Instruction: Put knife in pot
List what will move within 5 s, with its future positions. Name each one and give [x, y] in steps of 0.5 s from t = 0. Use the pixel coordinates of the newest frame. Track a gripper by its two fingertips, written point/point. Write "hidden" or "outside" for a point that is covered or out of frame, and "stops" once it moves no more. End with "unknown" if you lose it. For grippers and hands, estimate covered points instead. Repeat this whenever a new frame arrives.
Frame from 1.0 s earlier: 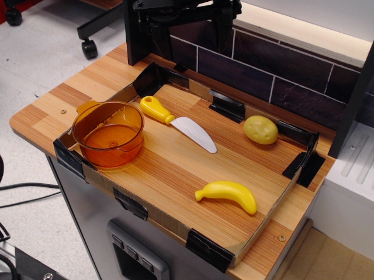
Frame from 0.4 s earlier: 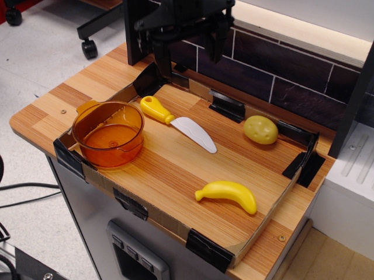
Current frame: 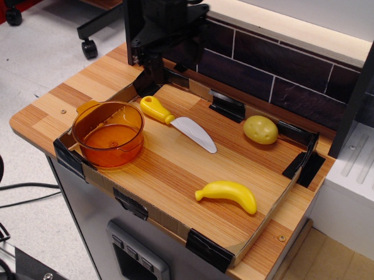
toy knife with yellow handle: [178, 124] [178, 124] [178, 124] [178, 123] [181, 122] [186, 90] [157, 66] [129, 108] [127, 124] [120, 136] [118, 138]
black robot gripper: [158, 84]/[192, 66] [141, 97]/[172, 74] [134, 109]/[167, 88] [140, 116]/[168, 98] [151, 114]/[169, 102] [150, 86]/[171, 73] [120, 67]/[144, 52] [96, 102]/[119, 87] [93, 117]/[117, 102] [88, 107]/[124, 85] [91, 57]/[127, 32]

